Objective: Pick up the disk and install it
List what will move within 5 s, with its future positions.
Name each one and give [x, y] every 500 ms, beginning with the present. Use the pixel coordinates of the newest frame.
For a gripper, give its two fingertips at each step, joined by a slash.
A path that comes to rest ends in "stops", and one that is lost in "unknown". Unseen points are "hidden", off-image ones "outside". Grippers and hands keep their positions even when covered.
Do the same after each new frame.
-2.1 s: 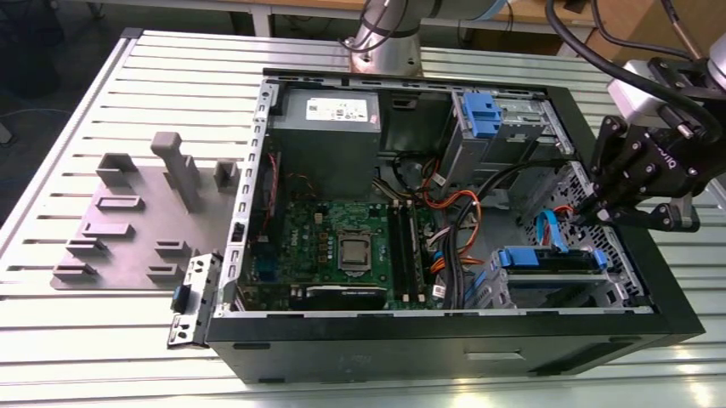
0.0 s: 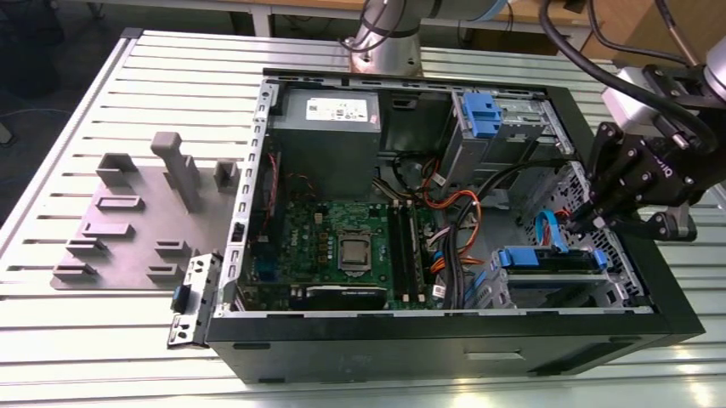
gripper: [582, 221]/[584, 226] [584, 228]/[587, 234] [586, 233]/[589, 239] [588, 238]/[591, 243] [590, 241]/[592, 247] [590, 242]/[593, 248] [590, 243]/[593, 249] [590, 243]/[592, 249] [590, 243]/[592, 249] [587, 237]/[595, 256] [586, 239]/[593, 257]

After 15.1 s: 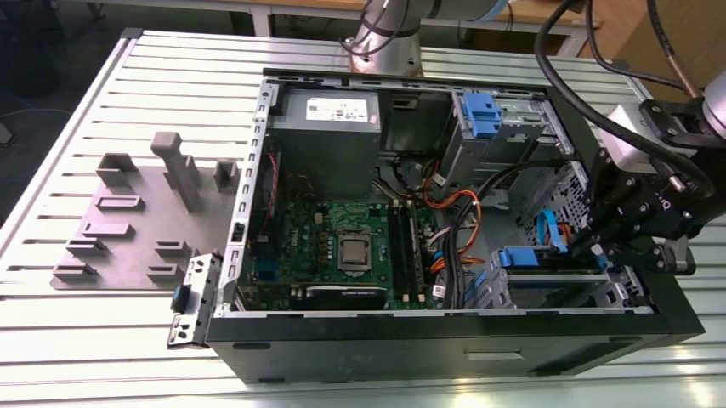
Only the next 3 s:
gripper: [580, 245]/[583, 251] [579, 246]/[581, 252] [579, 246]/[581, 252] [578, 246]/[581, 252] [577, 242]/[583, 256] [578, 239]/[585, 256] [587, 230]/[594, 248]

